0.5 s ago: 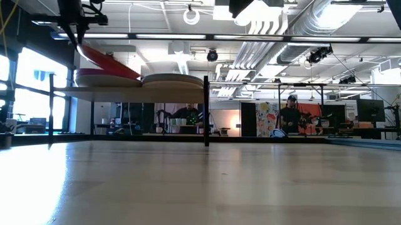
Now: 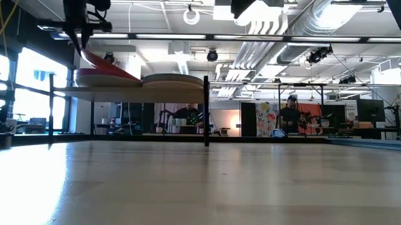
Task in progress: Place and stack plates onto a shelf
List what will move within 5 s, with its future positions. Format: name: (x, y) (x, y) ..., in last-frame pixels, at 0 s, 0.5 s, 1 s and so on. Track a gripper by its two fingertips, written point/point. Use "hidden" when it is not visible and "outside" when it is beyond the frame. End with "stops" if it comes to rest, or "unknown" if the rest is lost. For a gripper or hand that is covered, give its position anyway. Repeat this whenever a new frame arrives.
robot's left gripper: (81, 56)/(81, 56) (84, 59)/(85, 59) (80, 58)/(87, 58) (76, 54)/(84, 54) (99, 34)/(105, 30) (112, 4)/outside (103, 19)/(101, 12) (111, 59)/(109, 53) (114, 70)/(112, 66) (113, 79)/(111, 75) (113, 79)/(111, 75)
robot's right gripper: (232, 15)/(234, 18) (232, 15)/(234, 18) (232, 14)/(234, 18) (232, 14)/(234, 18) (219, 8)/(223, 13) (209, 8)/(215, 12) (181, 45)/(188, 50) (175, 64)/(182, 69) (175, 62)/(181, 66) (217, 47)/(219, 51) (271, 50)/(271, 56)

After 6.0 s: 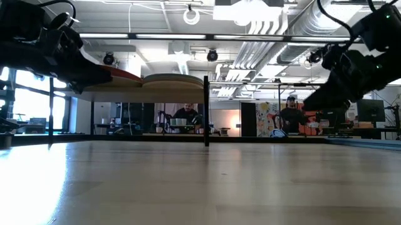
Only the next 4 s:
robot's left gripper: (113, 79)/(111, 75) (112, 78)/(111, 74) (100, 45)/(95, 39) (87, 36)/(78, 29) stops
robot's right gripper: (301, 101)/(300, 106) (306, 114)/(306, 118) (307, 115)/(307, 119) (303, 74)/(302, 81) (307, 54)/(304, 63) stops

